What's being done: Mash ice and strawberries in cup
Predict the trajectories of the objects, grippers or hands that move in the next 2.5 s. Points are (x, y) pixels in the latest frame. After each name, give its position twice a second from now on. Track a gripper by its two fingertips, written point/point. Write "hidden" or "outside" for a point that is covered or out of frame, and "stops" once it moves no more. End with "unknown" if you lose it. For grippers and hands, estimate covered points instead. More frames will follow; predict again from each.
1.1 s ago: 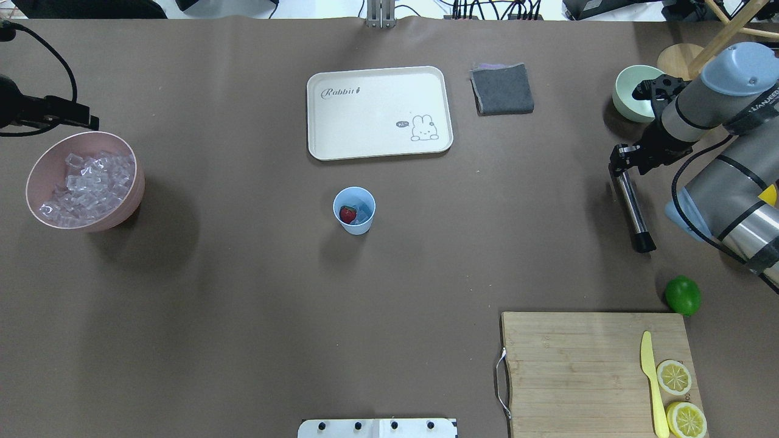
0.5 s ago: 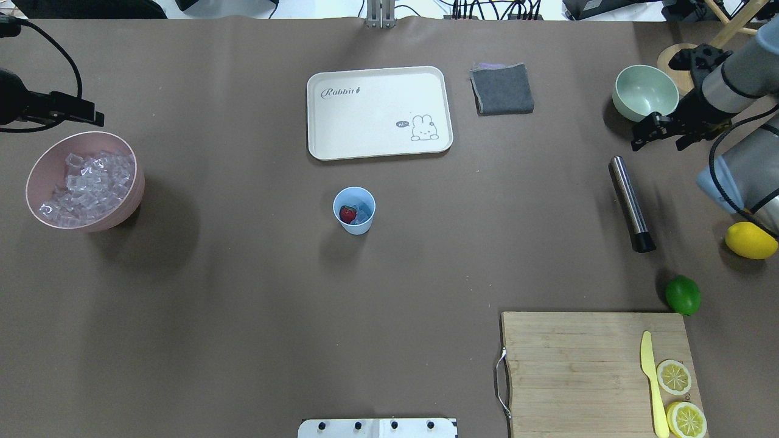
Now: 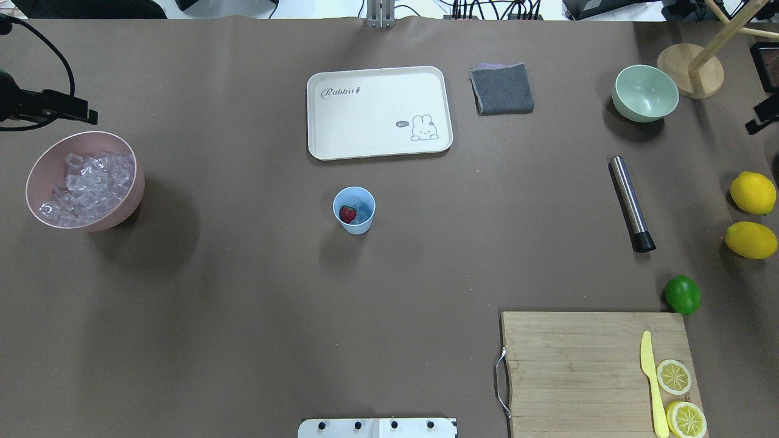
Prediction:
robot's left gripper: (46, 117)/(94, 118) (36, 107)/(83, 109) outside outside outside outside
robot's right gripper: (756, 132)/outside outside outside outside outside outside

